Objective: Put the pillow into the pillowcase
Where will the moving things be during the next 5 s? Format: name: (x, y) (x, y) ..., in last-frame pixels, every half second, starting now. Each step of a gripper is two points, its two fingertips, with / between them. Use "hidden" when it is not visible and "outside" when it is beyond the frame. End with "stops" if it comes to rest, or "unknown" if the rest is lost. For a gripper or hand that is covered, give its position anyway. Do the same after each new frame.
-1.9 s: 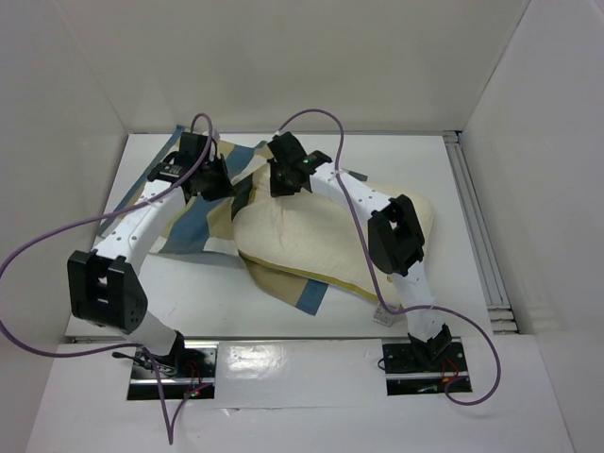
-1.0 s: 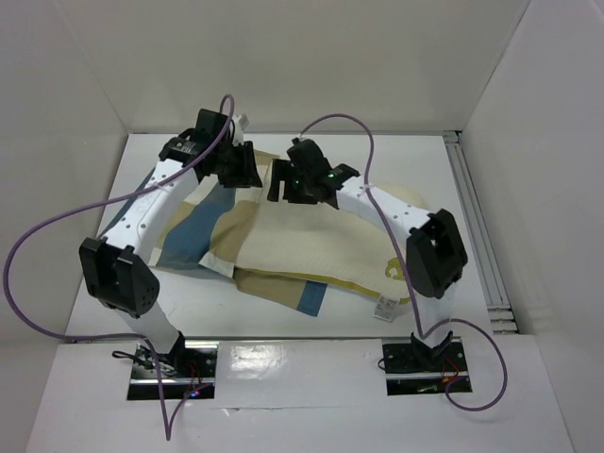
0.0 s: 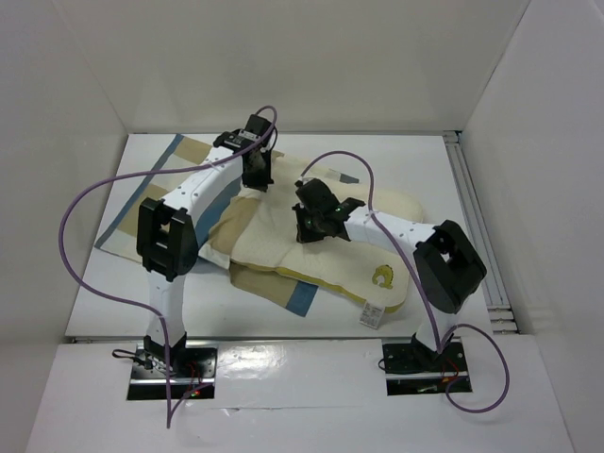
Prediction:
cream pillow with yellow trim: (327, 232) (322, 236) (317, 241) (316, 242) (316, 242) (316, 242) (316, 237) (314, 222) (306, 209) stops
blue and tan striped pillowcase: (208, 215) (219, 209) (229, 203) (232, 202) (232, 202) (232, 202) (230, 201) (217, 204) (197, 214) (199, 209) (202, 204)
robot's left gripper: (266, 190)/(266, 190) (282, 173)/(289, 173) (194, 206)/(214, 197) (210, 266)/(225, 255) (211, 257)/(221, 248) (219, 251)/(219, 251) (219, 245)/(219, 245) (239, 244)/(239, 244) (224, 243)/(245, 234) (217, 189)/(243, 179) (214, 192)/(235, 188)
robot's right gripper: (298, 238)/(298, 238) (291, 234)/(291, 234) (276, 230)/(293, 228) (241, 218)/(268, 205) (242, 229)/(267, 214) (236, 234)/(262, 217) (244, 228)/(244, 228) (245, 206)/(245, 206) (230, 218)/(248, 213) (307, 183)/(333, 184) (353, 207)/(381, 216)

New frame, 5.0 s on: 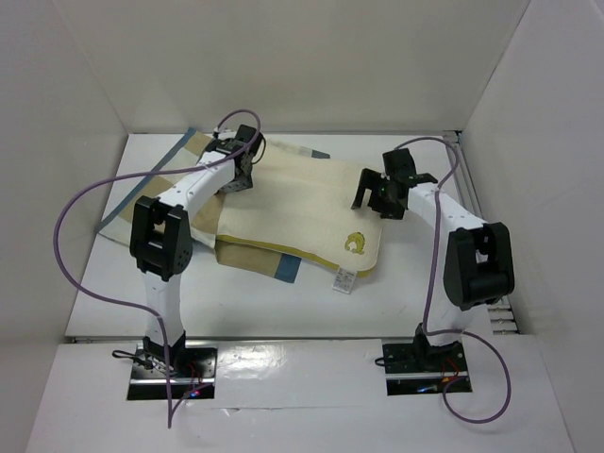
cream pillow with yellow trim: (304, 208) (297, 217) (290, 227) (284, 237) (288, 238) (273, 246) (230, 270) (232, 266) (230, 260) (226, 252) (189, 227)
blue and tan striped pillowcase: (202, 204) (201, 204) (201, 204) (200, 204) (200, 204) (194, 203) (177, 202) (177, 201) (180, 197) (187, 190) (224, 179)
robot's left gripper: (214, 192)/(235, 188) (223, 190)/(223, 190) (251, 172)/(251, 172) (235, 197)/(244, 197) (236, 170)/(251, 168) (247, 201)/(270, 198) (238, 209)/(265, 204) (244, 205)/(244, 205) (240, 198)/(240, 198) (225, 180)/(225, 180) (214, 168)/(214, 168)
robot's right gripper: (353, 207)/(381, 216) (348, 210)/(373, 219) (335, 200)/(335, 200) (318, 269)/(335, 265) (341, 199)/(363, 201) (311, 223)/(315, 223) (304, 188)/(326, 190) (274, 188)/(295, 183) (262, 186)/(263, 186) (263, 191)/(263, 191) (256, 204)/(256, 204)

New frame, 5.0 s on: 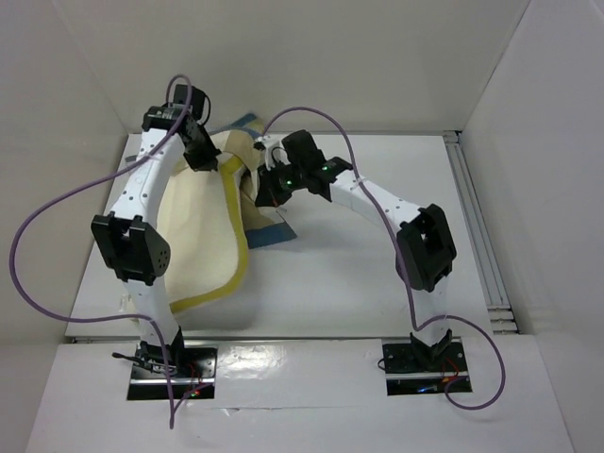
cream pillow with yellow trim: (189, 226) (209, 182) (266, 201) (278, 206) (336, 233) (343, 242) (340, 245) (361, 243) (361, 241) (345, 226) (330, 218)
blue and tan striped pillowcase: (225, 179) (293, 182) (348, 195) (350, 197) (375, 186) (368, 181) (366, 181) (350, 184) (336, 184) (294, 181) (253, 180)
robot's left gripper: (214, 167)/(214, 167) (264, 170)/(264, 170) (258, 175)/(280, 171) (208, 195)/(222, 189) (253, 219)/(274, 214) (234, 216)/(253, 210) (248, 212)/(272, 206) (277, 215)/(297, 212) (280, 225)/(298, 223) (299, 219)/(299, 219) (288, 240)/(288, 240)
robot's right gripper: (255, 205)/(255, 205) (278, 229)/(278, 229) (327, 235)/(346, 230) (321, 213)/(334, 212) (327, 200)/(356, 201) (304, 190)/(334, 192) (323, 201)/(323, 201) (322, 210)/(322, 210) (322, 211)/(322, 211) (323, 193)/(323, 193) (291, 200)/(292, 200)

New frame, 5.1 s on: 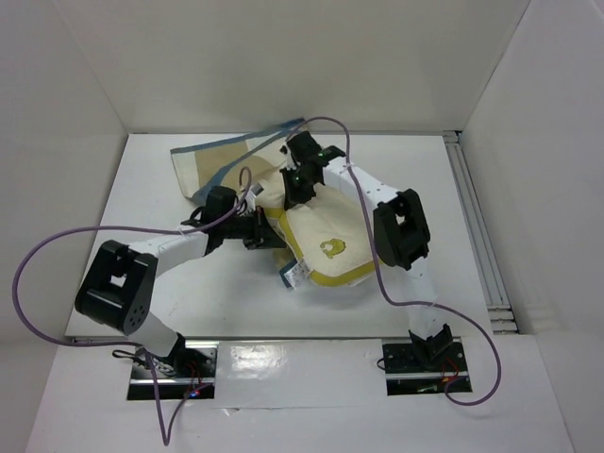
cream pillow with yellow trim: (326, 226) (321, 235) (317, 243) (309, 248) (281, 255) (245, 265) (244, 265) (241, 262) (226, 249) (205, 227) (233, 229)
blue and tan striped pillowcase: (247, 181) (243, 183) (238, 184) (233, 186) (219, 186) (207, 184) (206, 185) (208, 184) (233, 184) (280, 185) (305, 184)
robot's left gripper: (286, 244)/(286, 244) (289, 233)/(289, 233) (259, 251)/(277, 250) (240, 228)/(254, 223) (252, 216)/(275, 211) (251, 218)/(281, 216) (267, 218)/(267, 218) (263, 213)/(263, 213) (242, 180)/(242, 180) (238, 179)/(238, 179) (274, 180)/(274, 180)
robot's right gripper: (289, 206)/(289, 206) (284, 167)/(284, 167) (254, 229)/(267, 226) (322, 200)/(338, 200) (296, 239)/(317, 239) (320, 221)/(344, 225) (301, 202)/(324, 204) (273, 202)/(279, 201) (280, 202)/(280, 202) (272, 212)/(272, 212) (290, 232)/(290, 232)

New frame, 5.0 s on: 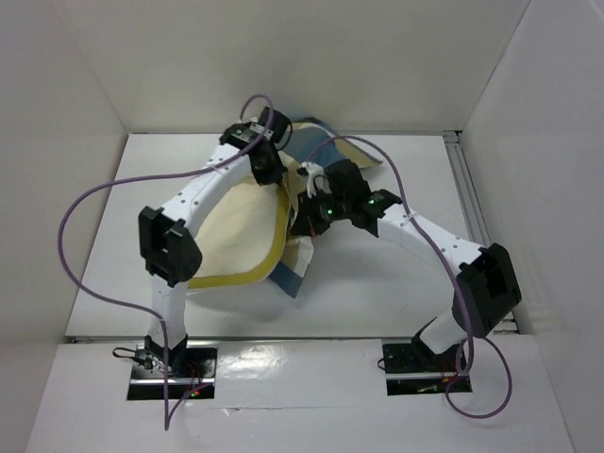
cream pillow with yellow trim: (231, 228) (254, 236) (282, 242) (330, 247) (354, 247) (355, 246) (357, 242) (352, 228) (326, 198) (322, 188) (298, 236)
blue and tan striped pillowcase: (306, 185) (293, 172) (294, 175) (302, 183) (311, 191) (308, 190) (301, 189) (291, 188) (250, 188) (245, 169) (208, 198)
robot's left gripper: (274, 181)/(274, 181) (273, 193)/(299, 186) (190, 214)/(211, 204) (264, 240)/(287, 231) (232, 266)/(255, 254) (260, 274)/(286, 275) (270, 256)/(296, 261) (294, 241)/(294, 241) (286, 264)/(286, 264) (291, 220)/(291, 220) (251, 239)/(268, 240)
robot's right gripper: (290, 232)/(290, 232) (319, 235)/(342, 230) (322, 204)/(348, 204) (308, 202)/(335, 200) (283, 238)/(311, 225) (313, 243)/(313, 243) (304, 224)/(304, 224) (299, 194)/(299, 194) (270, 210)/(270, 210) (283, 132)/(283, 132) (241, 225)/(263, 223)

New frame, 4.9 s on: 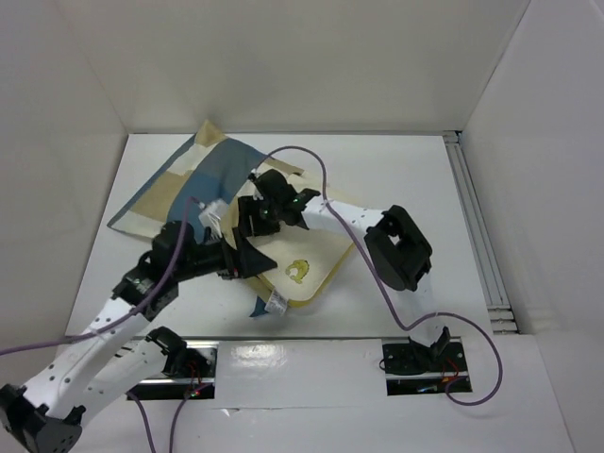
cream pillow with yellow trim: (297, 236) (299, 236) (300, 236) (302, 221) (301, 200) (281, 218) (264, 231) (250, 234) (235, 235) (229, 217) (217, 184)
blue and tan striped pillowcase: (208, 198) (208, 198) (208, 198) (216, 196) (231, 194) (238, 196) (243, 198) (241, 202) (240, 206) (247, 204) (261, 200)
robot's left gripper: (260, 263)/(276, 263) (254, 191)/(279, 188) (243, 212)/(267, 217) (254, 210)/(254, 210) (293, 163)/(293, 163) (268, 189)/(290, 190) (280, 202)/(307, 200) (301, 214)/(301, 214) (269, 217)/(269, 217) (264, 208)/(264, 208) (251, 152)/(251, 152)
robot's right gripper: (238, 234)/(255, 232) (325, 195)/(352, 200) (347, 231)/(368, 247) (329, 233)/(342, 243) (322, 174)/(322, 174) (276, 265)/(295, 263) (351, 215)/(375, 222) (348, 214)/(373, 222) (313, 216)/(338, 216) (297, 213)/(297, 213) (284, 182)/(284, 182)

